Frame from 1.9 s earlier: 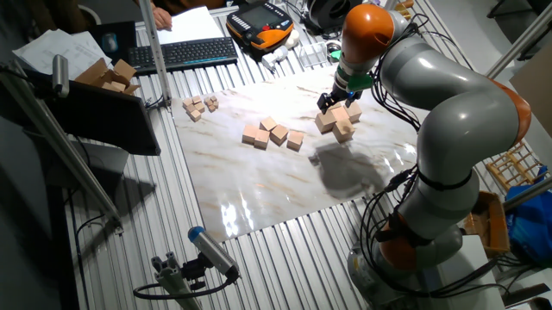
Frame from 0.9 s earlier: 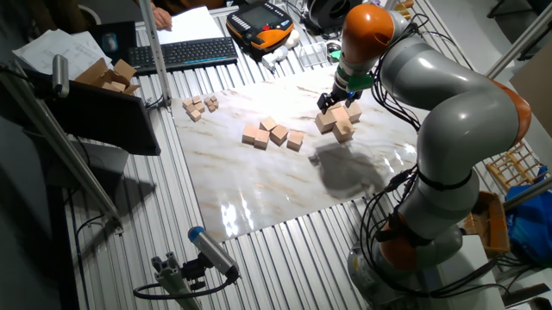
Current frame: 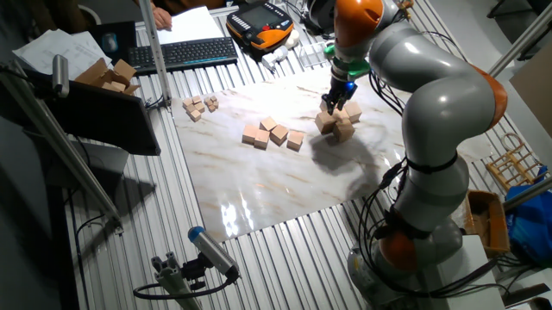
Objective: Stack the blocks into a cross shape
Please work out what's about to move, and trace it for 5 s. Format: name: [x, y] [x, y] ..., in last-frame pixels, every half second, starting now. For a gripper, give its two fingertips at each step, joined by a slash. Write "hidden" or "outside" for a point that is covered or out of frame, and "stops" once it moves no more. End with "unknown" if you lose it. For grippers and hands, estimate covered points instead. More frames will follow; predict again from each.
gripper: [329, 114]/[338, 110] [333, 112]/[334, 112] [333, 112]/[333, 112] [333, 112]/[333, 112] [331, 113]/[332, 113] [312, 125]/[320, 123] [292, 133]/[309, 131] [280, 140]/[302, 141] [281, 143]/[303, 143] [284, 141]/[305, 141] [285, 140]/[306, 140]

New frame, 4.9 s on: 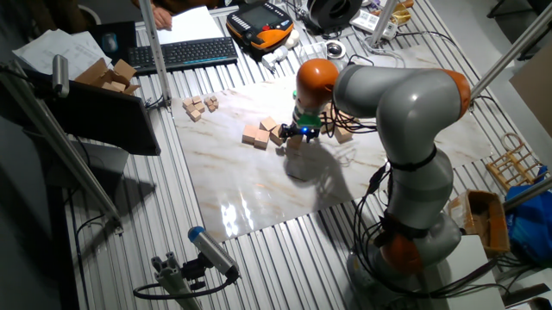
wooden cube: [295, 140] [295, 140] [295, 140] [294, 139] [297, 133] [307, 123] [319, 116] [328, 112] [331, 111] [335, 110] [342, 108]
gripper: [284, 140]/[306, 141] [286, 141]/[306, 141] [287, 141]/[303, 141] [288, 141]/[300, 140] [291, 135]/[303, 133] [301, 126]/[313, 123] [314, 117]/[325, 112] [326, 113]/[335, 107] [326, 114]/[336, 108] [337, 111]/[346, 104] [347, 108]/[356, 101]

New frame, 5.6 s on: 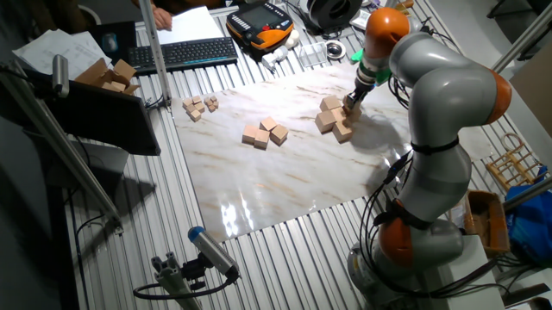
gripper: [349, 108]/[357, 101] [349, 111]/[358, 104] [350, 112]/[359, 105] [350, 112]/[359, 106] [350, 112]/[359, 106] [349, 112]/[359, 106] [350, 111]/[359, 106] [349, 111]/[359, 106] [348, 110]/[361, 103] [342, 104]/[356, 98] [333, 106]/[349, 102]

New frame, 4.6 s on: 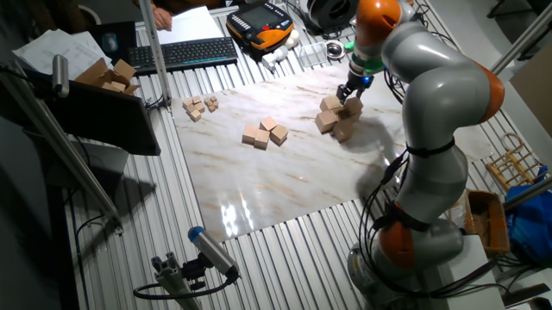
gripper: [340, 104]/[355, 98] [330, 108]/[347, 104] [319, 115]/[336, 114] [317, 117]/[329, 115] [308, 116]/[321, 113] [293, 121]/[308, 114] [279, 129]/[293, 122] [277, 133]/[290, 125] [275, 136]/[288, 128] stops

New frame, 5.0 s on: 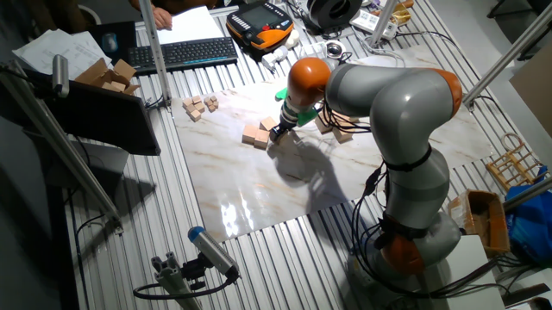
wooden cube: [279, 134] [280, 132] [284, 127] [298, 119] [314, 112] [329, 112] [337, 115] [345, 117] [347, 118] [347, 116] [345, 111]
gripper: [275, 138]/[287, 130] [276, 137]/[285, 131] [283, 127]/[293, 122] [298, 117]/[309, 113] [312, 113]/[324, 111] [325, 116]/[337, 114] [339, 118]/[350, 115] [343, 121]/[353, 117] [342, 121]/[353, 117] [339, 119]/[350, 117] [335, 114]/[347, 114]

